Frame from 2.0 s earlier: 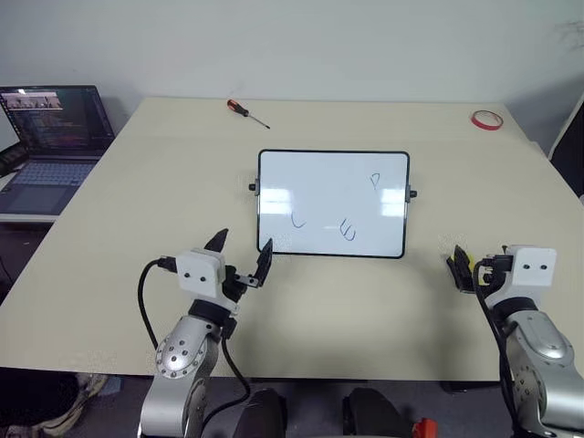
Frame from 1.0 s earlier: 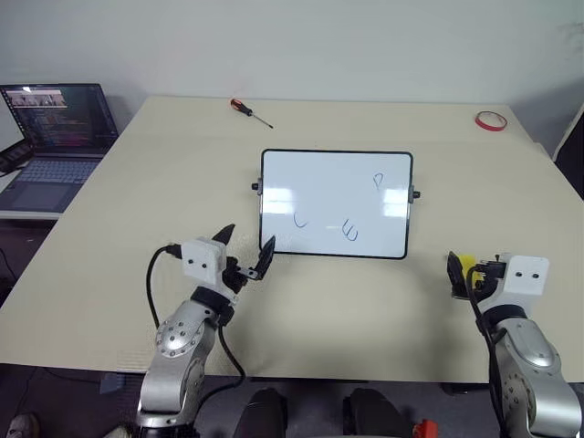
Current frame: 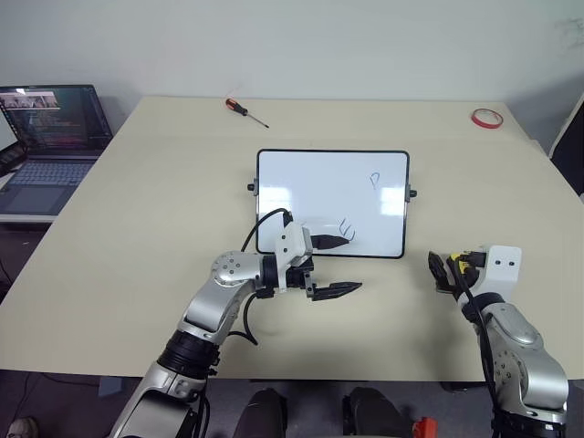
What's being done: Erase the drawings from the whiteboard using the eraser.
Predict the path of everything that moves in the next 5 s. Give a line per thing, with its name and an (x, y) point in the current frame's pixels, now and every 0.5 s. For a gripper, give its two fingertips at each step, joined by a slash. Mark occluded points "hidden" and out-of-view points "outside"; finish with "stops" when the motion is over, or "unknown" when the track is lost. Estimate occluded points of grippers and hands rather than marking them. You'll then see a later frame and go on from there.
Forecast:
yellow and black eraser: (464, 272) (464, 272) (464, 272) (464, 272) (464, 272) (461, 271) (465, 250) (474, 225) (453, 202) (419, 191) (385, 179)
left gripper: (349, 241)/(362, 284) (352, 244)/(364, 287) (353, 246)/(365, 290) (353, 246)/(365, 290) (353, 246)/(365, 290) (353, 246)/(365, 290) (343, 230)/(359, 270) (329, 207)/(351, 243) (315, 199)/(340, 231) (310, 198)/(335, 229) (304, 197)/(330, 228)
right gripper: (431, 252)/(474, 255) (435, 254)/(476, 257) (439, 256)/(478, 258) (437, 257)/(477, 258) (436, 257)/(476, 257) (441, 257)/(472, 256) (449, 238)/(475, 237) (457, 213)/(484, 214) (435, 190)/(461, 191) (401, 181)/(425, 179) (367, 171)/(390, 168)

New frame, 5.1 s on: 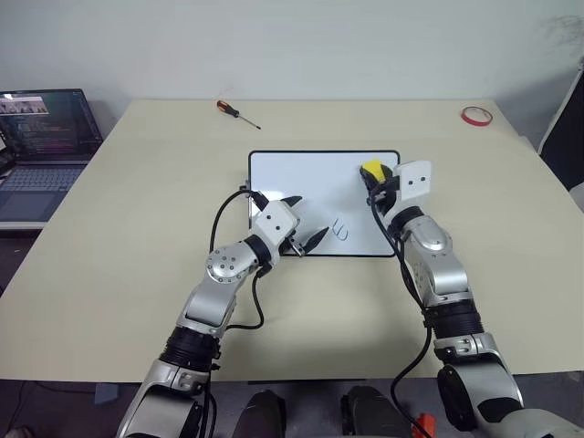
yellow and black eraser: (378, 177) (381, 226) (394, 241) (404, 254) (401, 248) (381, 239) (355, 224) (354, 239) (367, 222) (361, 240) (369, 232)
left gripper: (303, 197)/(328, 227) (297, 201)/(325, 230) (277, 228)/(308, 256) (258, 252)/(291, 280) (255, 249)/(290, 277) (254, 247)/(289, 273) (255, 243)/(291, 269) (256, 239)/(293, 265) (260, 236)/(296, 263) (263, 233)/(298, 261) (265, 232)/(299, 260)
right gripper: (360, 169)/(382, 165) (365, 220)/(387, 215) (376, 235)/(398, 230) (386, 247)/(407, 241) (383, 245)/(402, 234) (366, 240)/(379, 225) (342, 226)/(353, 210) (340, 241)/(351, 226) (352, 220)/(365, 206) (346, 241)/(357, 226) (357, 234)/(367, 219)

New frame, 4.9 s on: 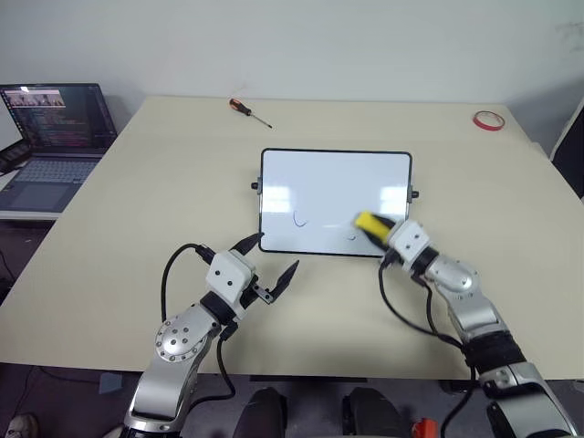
yellow and black eraser: (373, 227) (352, 247) (361, 229) (390, 254) (383, 238) (311, 203) (305, 246) (313, 195) (296, 235) (325, 190) (407, 210)
left gripper: (265, 233)/(299, 260) (262, 233)/(298, 260) (254, 241)/(291, 267) (220, 249)/(259, 268) (217, 240)/(258, 258) (222, 238)/(263, 255) (219, 242)/(262, 258) (221, 237)/(263, 255) (225, 236)/(266, 254) (240, 235)/(277, 256) (293, 217)/(318, 255)
right gripper: (361, 229)/(372, 214) (338, 251)/(346, 235) (344, 229)/(359, 215) (370, 255)/(386, 239) (366, 239)/(378, 223) (296, 204)/(306, 189) (291, 251)/(298, 235) (300, 196)/(310, 181) (284, 241)/(289, 224) (312, 191)/(322, 174) (385, 207)/(407, 193)

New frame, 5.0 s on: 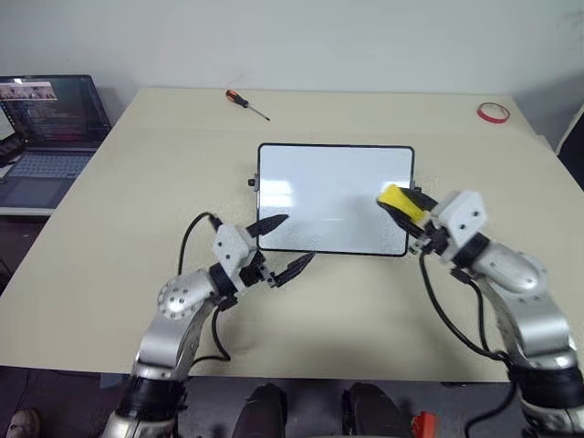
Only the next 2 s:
yellow and black eraser: (401, 205) (480, 278) (463, 264) (457, 268) (457, 268)
left gripper: (289, 215)/(315, 253) (353, 240)/(359, 285) (349, 249)/(355, 292) (340, 240)/(350, 281) (308, 211)/(330, 245)
right gripper: (380, 203)/(401, 188) (467, 273)/(491, 270) (450, 261)/(474, 257) (446, 256)/(483, 254) (463, 237)/(510, 239)

